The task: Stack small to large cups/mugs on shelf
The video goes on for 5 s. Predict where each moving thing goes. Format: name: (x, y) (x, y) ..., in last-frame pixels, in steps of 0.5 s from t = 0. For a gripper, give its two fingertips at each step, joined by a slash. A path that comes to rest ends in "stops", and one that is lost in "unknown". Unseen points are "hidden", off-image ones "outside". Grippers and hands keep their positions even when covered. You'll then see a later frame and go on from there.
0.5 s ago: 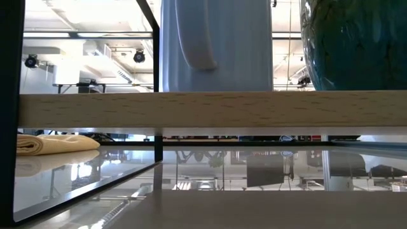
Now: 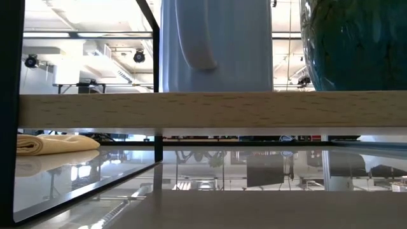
robot's left gripper: outside outside (119, 11)/(116, 3) (102, 39)/(99, 32) (104, 53)/(102, 46) (104, 61)/(103, 55) stops
robot's right gripper: outside outside outside (356, 5)/(356, 5) (328, 24)/(327, 24) (311, 67)/(311, 67) (306, 76)/(306, 76) stops

